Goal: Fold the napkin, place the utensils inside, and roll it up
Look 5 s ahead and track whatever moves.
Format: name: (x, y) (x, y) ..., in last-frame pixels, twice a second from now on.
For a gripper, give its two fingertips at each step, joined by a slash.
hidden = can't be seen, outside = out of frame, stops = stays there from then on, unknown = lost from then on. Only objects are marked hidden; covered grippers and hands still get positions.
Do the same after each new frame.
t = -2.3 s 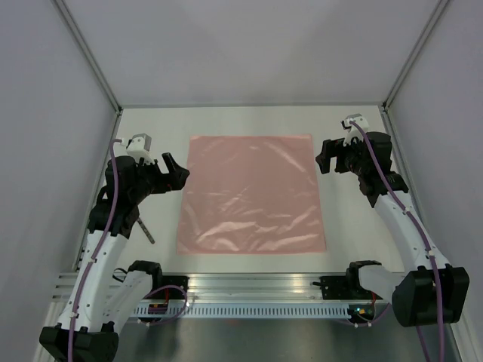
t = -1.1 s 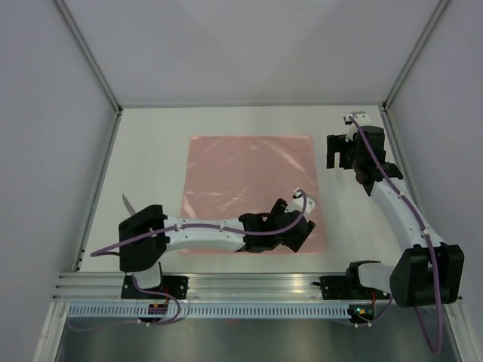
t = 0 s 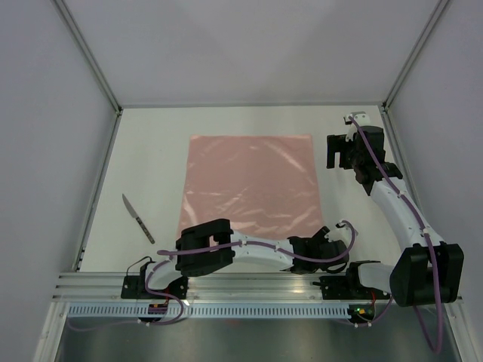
pink napkin: (251, 195) (255, 197) (258, 200) (256, 198) (246, 192) (238, 186) (235, 184) (234, 183) (234, 182) stops
robot's left gripper: (319, 245)/(328, 255) (322, 247)/(322, 248) (329, 254)/(329, 254) (314, 228)/(314, 228) (264, 178)/(264, 178) (232, 160)/(232, 160) (219, 149)/(219, 149) (213, 139)/(213, 139) (208, 137)/(208, 137) (205, 137)/(205, 137) (203, 133)/(203, 133)

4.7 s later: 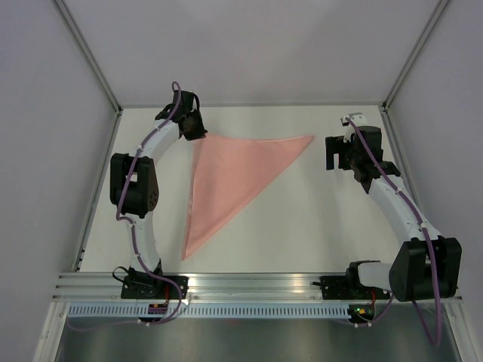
knife with dark handle: hidden hidden hidden (138, 219) (138, 219) (138, 219) (139, 219) (141, 212) (147, 193) (175, 163) (242, 176)
robot's left gripper: (204, 136)/(204, 136) (203, 132)/(203, 132) (198, 138)/(207, 135) (169, 159)/(185, 152) (137, 212)/(151, 197) (136, 226)/(148, 210) (140, 231)/(150, 218) (149, 217)/(149, 216) (151, 200)/(151, 200) (180, 169)/(180, 169) (235, 185)/(235, 185)
robot's right gripper: (329, 158)/(354, 154) (329, 158)/(354, 154) (328, 159)/(354, 155) (325, 160)/(350, 156) (318, 166)/(342, 161) (317, 167)/(340, 162) (317, 167)/(340, 162) stops

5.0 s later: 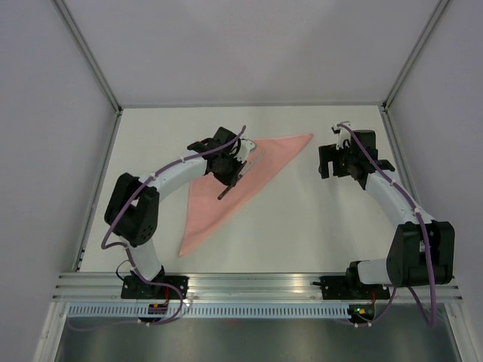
knife with dark handle: (241, 176) (247, 182) (248, 187) (248, 189) stops
robot's left gripper: (234, 184)/(234, 184) (240, 189)/(240, 189) (241, 195)/(241, 195) (242, 196)/(242, 196) (241, 197)/(244, 200) (239, 188)/(247, 194) (189, 141)/(206, 144) (148, 160)/(167, 158) (145, 164)/(163, 161) stops
robot's right gripper: (320, 169)/(343, 165) (322, 170)/(344, 165) (323, 170)/(346, 165) (324, 169)/(346, 165) (324, 169)/(346, 165) (323, 170)/(345, 165) (264, 189)/(281, 172) (207, 241)/(210, 218) (192, 254)/(193, 233) (186, 258)/(186, 242) (185, 253)/(185, 249)

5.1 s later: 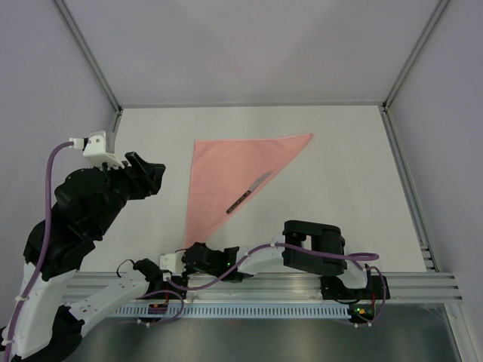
pink napkin: (232, 180) (231, 180) (233, 177) (237, 170) stops
robot's left gripper: (147, 167)/(164, 164) (147, 167)/(164, 165) (153, 163)/(171, 160) (171, 155)/(188, 153) (186, 154)/(203, 153) (199, 158)/(215, 158) (206, 163)/(222, 163) (210, 165)/(225, 165) (214, 166)/(230, 167) stops
robot's right gripper: (185, 252)/(185, 249) (181, 247)/(181, 247) (191, 219)/(191, 219) (239, 177)/(239, 177) (261, 170)/(261, 170) (266, 174)/(266, 174) (269, 177)/(274, 174) (279, 148)/(288, 144) (306, 145)/(319, 147) (305, 140)/(314, 145) (306, 142)/(307, 143)

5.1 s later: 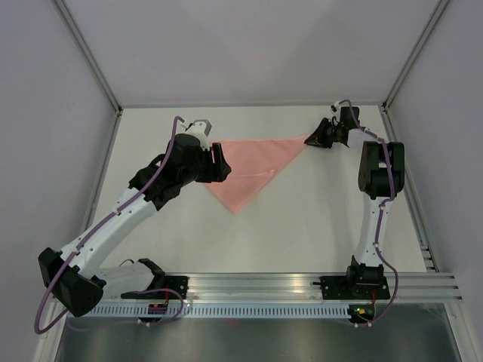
pink napkin: (239, 168) (238, 168) (231, 171) (227, 176) stops
robot's left gripper: (214, 168)/(230, 169) (213, 167)/(228, 167) (204, 162)/(219, 161) (204, 162)/(219, 161) (204, 162)/(219, 161) (205, 163)/(220, 162) (205, 162)/(220, 161) (200, 167)/(214, 163) (187, 185)/(189, 183) (185, 187)/(185, 187) (191, 175)/(191, 175)
robot's right gripper: (306, 142)/(307, 143) (301, 134)/(301, 134) (250, 168)/(250, 168) (237, 193)/(237, 193) (234, 205)/(234, 205) (222, 203)/(223, 200) (219, 206)/(223, 197) (248, 172)/(256, 165) (264, 170)/(274, 164) (265, 176)/(274, 169) (266, 181)/(275, 175)

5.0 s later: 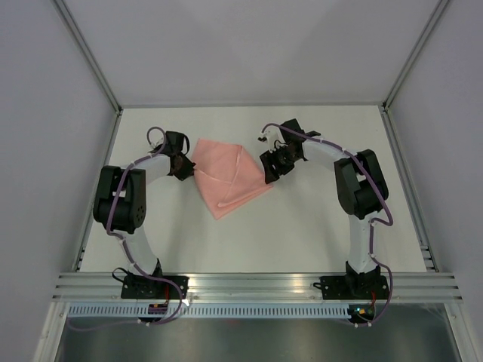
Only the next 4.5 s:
pink napkin: (229, 178) (241, 176) (249, 175) stops
robot's left gripper: (192, 174)/(192, 174) (213, 163)/(213, 163) (225, 160)/(225, 160) (215, 162)/(222, 159) (204, 175)/(212, 172) (202, 168)/(211, 163) (203, 155)/(214, 151) (202, 153)/(214, 150) (199, 151)/(211, 148) (199, 150)/(211, 148)
robot's right gripper: (267, 182)/(276, 175) (271, 188)/(281, 181) (283, 188)/(294, 180) (286, 190)/(296, 181) (285, 191)/(296, 182) (285, 189)/(295, 180) (268, 196)/(277, 183) (256, 202)/(262, 186) (245, 213)/(250, 196) (245, 209)/(249, 194)

